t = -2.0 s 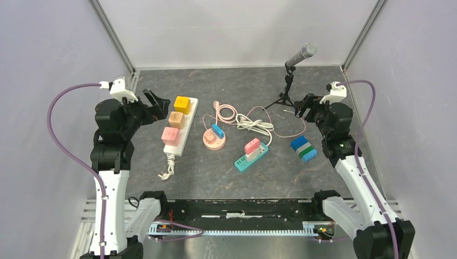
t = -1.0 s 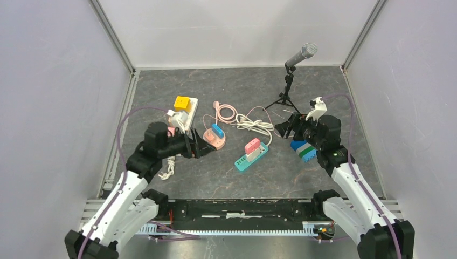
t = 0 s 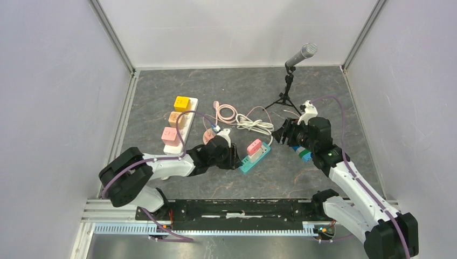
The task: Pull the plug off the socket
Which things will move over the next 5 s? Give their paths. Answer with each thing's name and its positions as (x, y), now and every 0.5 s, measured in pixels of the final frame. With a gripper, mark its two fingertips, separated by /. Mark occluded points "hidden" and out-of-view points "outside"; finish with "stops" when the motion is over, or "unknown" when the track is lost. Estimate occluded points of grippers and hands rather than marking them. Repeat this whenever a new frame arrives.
pink square adapter: (254, 147) (258, 150) (258, 153) (259, 156) (261, 154) (262, 151) stops
robot's left gripper: (235, 162)/(242, 163) (245, 169)/(251, 171) (246, 166)/(252, 168) (245, 165)/(252, 166) (242, 160)/(251, 161) (236, 153)/(248, 155) (238, 154)/(250, 156) (250, 157)/(258, 159) (255, 158)/(259, 159) (255, 159)/(260, 160) (252, 160)/(257, 161)
robot's right gripper: (272, 133)/(283, 133) (266, 138)/(280, 137) (255, 145)/(271, 141) (257, 151)/(265, 150) (257, 149)/(262, 149) (253, 145)/(270, 142) (260, 151)/(267, 150) (260, 151)/(262, 151) stops

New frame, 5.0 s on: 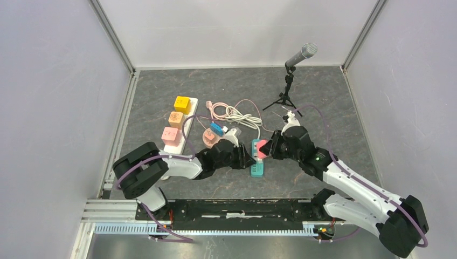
pink square adapter: (263, 149) (263, 148) (264, 148) (261, 140) (247, 131) (242, 130) (241, 130) (245, 129) (257, 125) (280, 139) (287, 132)
white square adapter: (260, 154) (260, 154) (260, 154) (259, 145) (238, 133) (229, 133) (227, 135) (225, 137) (224, 140) (248, 157) (274, 163)
robot's left gripper: (251, 161)/(256, 161) (247, 160)/(253, 161) (248, 155)/(254, 156) (233, 141)/(244, 140) (213, 120)/(224, 118) (227, 123)/(228, 124) (227, 130)/(225, 131) (226, 133)/(226, 133) (223, 136)/(224, 135) (246, 153)/(248, 153) (275, 159)/(277, 159)
robot's right gripper: (260, 149)/(263, 149) (261, 148)/(263, 148) (262, 148)/(264, 148) (260, 140)/(262, 140) (248, 131)/(249, 130) (243, 132)/(242, 131) (241, 130)/(241, 130) (241, 131)/(241, 130) (256, 124)/(257, 124) (276, 138)/(279, 138) (286, 132)/(289, 132)

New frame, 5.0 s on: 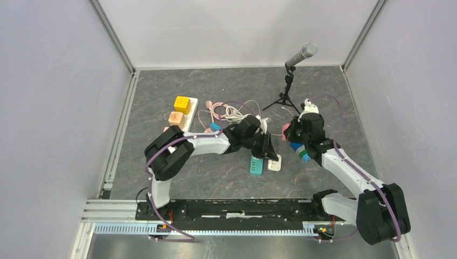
pink square adapter: (287, 132) (282, 138) (278, 144) (277, 145) hidden hidden (277, 145) hidden hidden hidden (280, 145)
round pink socket: (214, 140) hidden hidden hidden (214, 140) (214, 140) (215, 140) (223, 146) stops
blue square adapter: (217, 129) (217, 129) (217, 129) hidden (217, 129) (217, 129) (218, 130) (227, 136) (227, 137) hidden hidden
small pink charger plug: (209, 135) hidden hidden hidden (209, 135) (209, 135) (211, 136) (219, 143) stops
robot's left gripper: (276, 160)/(278, 160) (274, 163)/(281, 163) (268, 156)/(284, 157) (244, 140)/(263, 142) (198, 153)/(217, 152) (182, 154)/(200, 151) (181, 155)/(199, 150) (192, 155)/(207, 147) (203, 158)/(213, 153) (206, 153)/(214, 149) (213, 150)/(217, 148)
robot's right gripper: (285, 131)/(288, 132) (279, 137)/(282, 138) (274, 142)/(286, 144) (269, 135)/(281, 134) (236, 142)/(248, 137) (214, 129)/(225, 121) (216, 128)/(219, 125) (227, 137)/(230, 135) (230, 146)/(238, 140) (226, 139)/(228, 137) (226, 138)/(228, 136)

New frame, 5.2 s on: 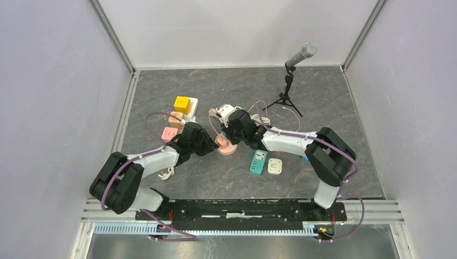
blue square adapter: hidden (228, 133) (229, 133) (229, 133) (229, 133) (229, 132) (229, 132) (229, 131) (224, 130) (229, 128) (240, 130)
robot's left gripper: (214, 148)/(218, 147) (214, 148)/(218, 146) (214, 147)/(218, 146) (214, 148)/(217, 146) (214, 148)/(217, 146) (213, 147)/(217, 145) (214, 146)/(217, 144) (213, 146)/(217, 144) (214, 145)/(217, 143) (211, 147)/(216, 144) (196, 149)/(209, 143)
robot's right gripper: (226, 136)/(229, 135) (227, 135)/(229, 133) (227, 135)/(229, 133) (227, 135)/(229, 133) (227, 134)/(229, 133) (227, 131)/(229, 130) (227, 132)/(229, 131) (227, 131)/(229, 130) (221, 130)/(222, 129) (227, 129)/(229, 128) (240, 125)/(242, 124)

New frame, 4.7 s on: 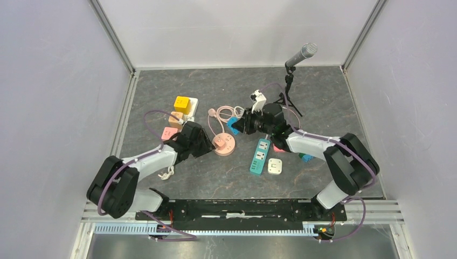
blue square adapter: (234, 126) (244, 133) (242, 146) (239, 151) (241, 155) stops
robot's left gripper: (207, 151)/(214, 147) (183, 148)/(201, 141) (152, 146)/(170, 139) (152, 157)/(170, 151) (170, 161)/(188, 155) (174, 157)/(191, 148) (180, 159)/(194, 152) (191, 158)/(202, 153) (200, 156)/(208, 152) (206, 151)/(212, 149) (210, 149)/(214, 148)
robot's right gripper: (233, 125)/(235, 124) (243, 132)/(246, 132) (241, 145)/(246, 144) (237, 139)/(253, 135) (232, 140)/(247, 133) (218, 152)/(231, 140) (212, 147)/(219, 139) (215, 145)/(218, 142) (217, 151)/(220, 147) stops

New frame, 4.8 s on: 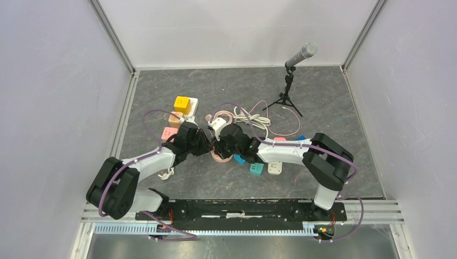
small pink charger plug: (217, 150) (217, 150) hidden hidden hidden hidden (220, 148) (220, 147) (220, 145) (230, 133) hidden
robot's left gripper: (211, 149)/(214, 147) (210, 150)/(214, 149) (211, 150)/(214, 149) (211, 151)/(214, 150) (212, 152)/(214, 150) (213, 151)/(215, 150) (213, 152)/(215, 150) (214, 151)/(216, 150) (214, 151)/(216, 150) (213, 152)/(215, 151) (200, 146)/(212, 140)
robot's right gripper: (215, 151)/(219, 148) (215, 151)/(219, 148) (215, 152)/(219, 148) (216, 152)/(220, 148) (218, 152)/(221, 148) (220, 150)/(223, 146) (219, 150)/(222, 146) (219, 151)/(221, 146) (217, 149)/(220, 145) (223, 127)/(227, 124) (242, 131)/(246, 129)

